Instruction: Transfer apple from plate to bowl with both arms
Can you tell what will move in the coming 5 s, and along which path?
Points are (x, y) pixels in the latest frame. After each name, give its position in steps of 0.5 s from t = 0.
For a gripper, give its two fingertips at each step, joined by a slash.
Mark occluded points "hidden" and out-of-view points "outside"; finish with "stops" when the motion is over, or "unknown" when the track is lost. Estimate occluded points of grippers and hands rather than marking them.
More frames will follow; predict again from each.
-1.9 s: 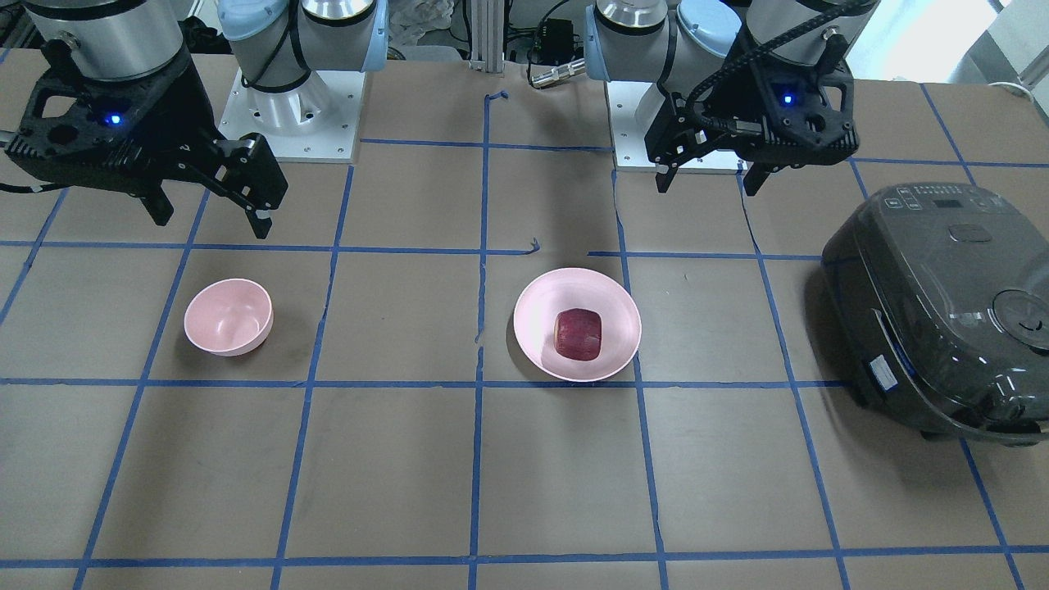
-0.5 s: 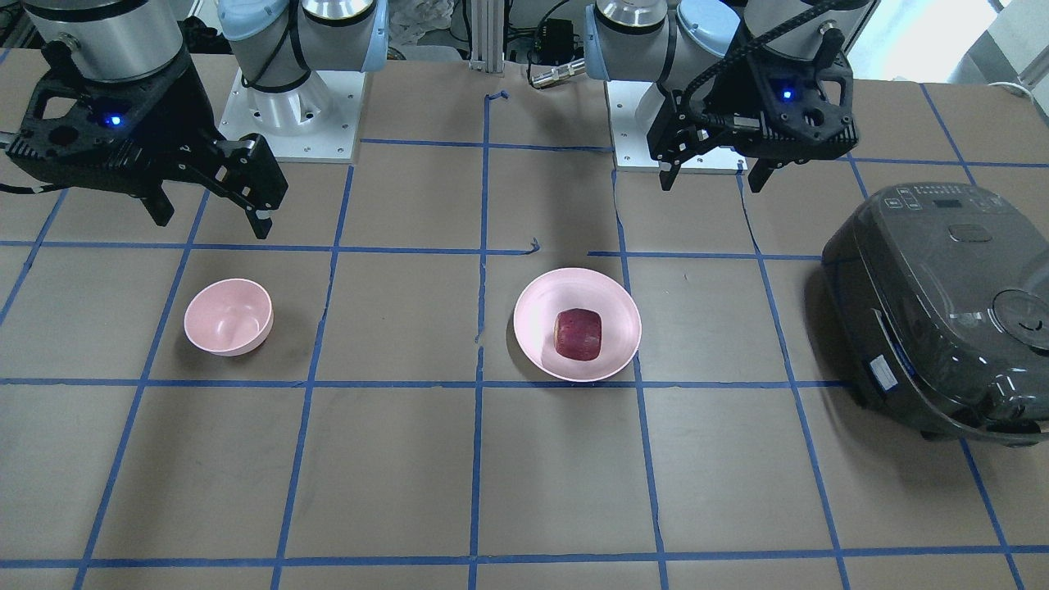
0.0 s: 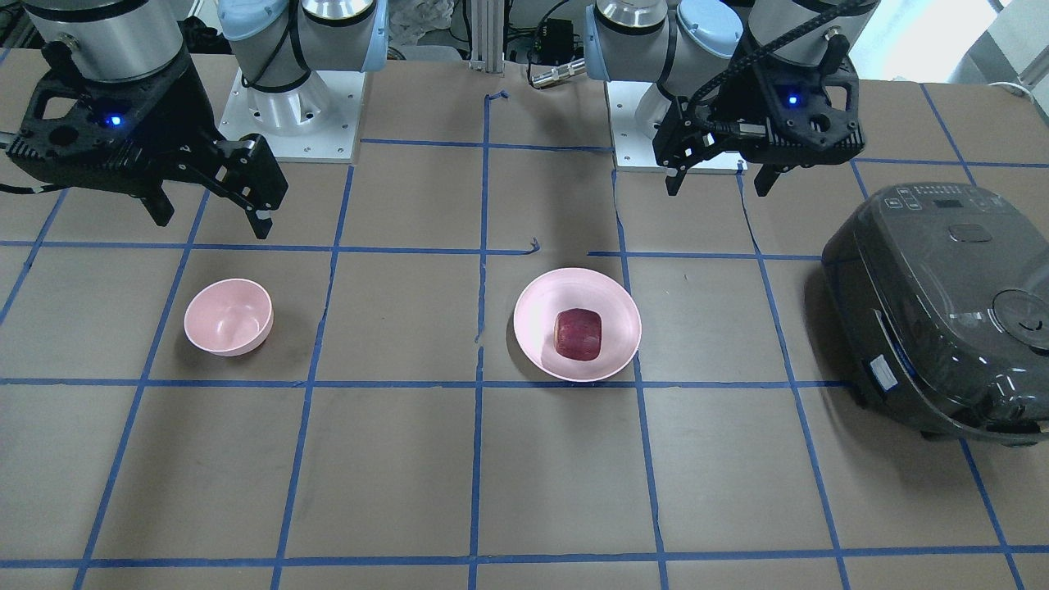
small pink bowl: (228, 316) (228, 316) (228, 316) (228, 316) (228, 316) (228, 316) (228, 316) (228, 316) (228, 316) (251, 319) (280, 323)
robot's left gripper: (752, 191)/(671, 191) (752, 192)/(671, 193) (750, 194)/(670, 194) (747, 207)/(666, 207) (689, 284)/(617, 281) (633, 336)/(570, 333) (605, 347)/(546, 342) (601, 342)/(545, 337) (600, 335)/(546, 331) stops
robot's right gripper: (261, 231)/(171, 219) (261, 230)/(170, 218) (261, 230)/(170, 218) (261, 230)/(170, 218) (256, 231)/(165, 220) (172, 238)/(76, 236) (101, 242)/(10, 250) (157, 268)/(87, 277) (216, 297)/(159, 303) (203, 311)/(190, 312) (194, 324)/(192, 324)

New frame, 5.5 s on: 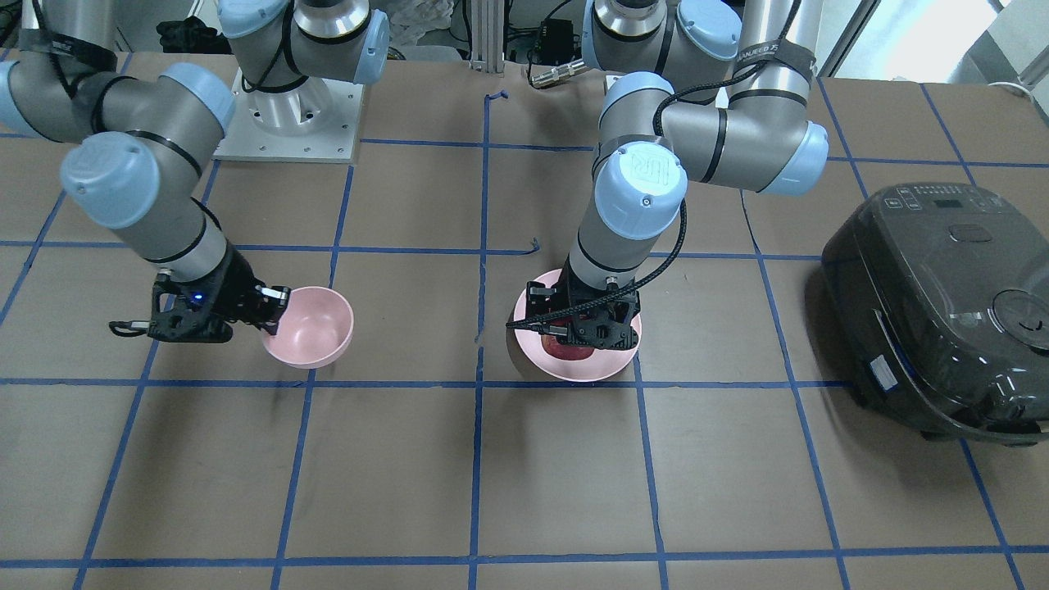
dark red apple: (569, 336) (549, 331) (524, 328) (490, 328) (456, 318) (423, 308) (404, 302) stops
small pink bowl: (308, 326) (361, 312) (395, 304) stops
robot's left gripper: (587, 333)/(542, 329) (560, 322)/(514, 319) (542, 319)/(497, 317) (512, 321)/(467, 320) (470, 308)/(425, 310) (441, 302)/(395, 306) (421, 296)/(376, 300) (420, 301)/(377, 304) (426, 300)/(373, 304) (475, 309)/(411, 306) (587, 279)/(517, 269)
robot's right gripper: (268, 327)/(266, 327) (351, 307)/(348, 307) (376, 305)/(352, 306) (339, 320)/(277, 316) (237, 306)/(167, 302) (190, 242)/(101, 237) (222, 215)/(127, 209) (262, 222)/(168, 213) stops

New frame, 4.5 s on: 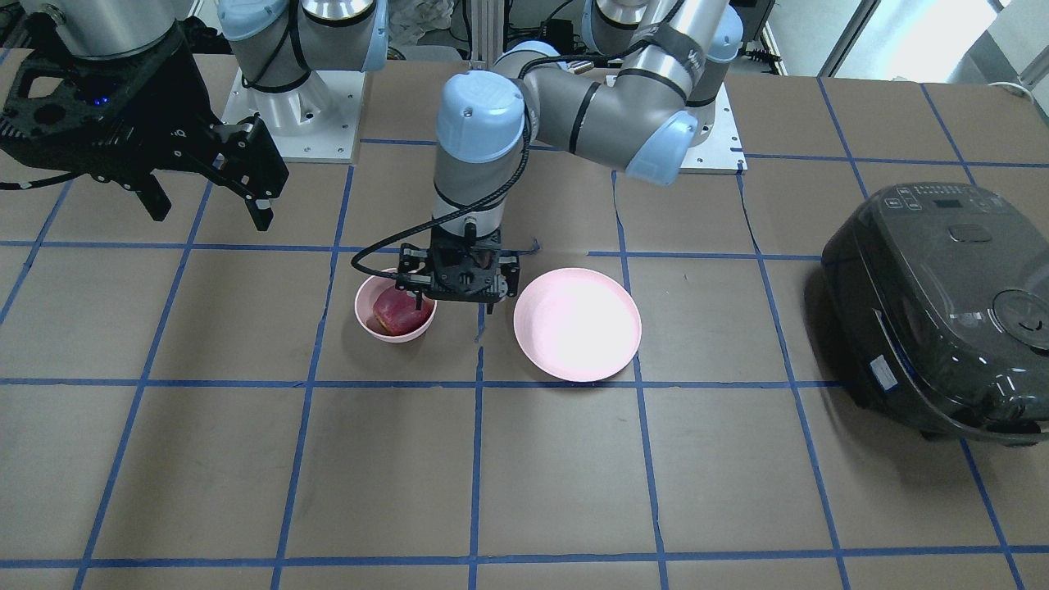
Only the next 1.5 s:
robot's left gripper: (478, 309)/(414, 306) (591, 277)/(521, 267) (720, 228)/(640, 219) (763, 199)/(679, 190)

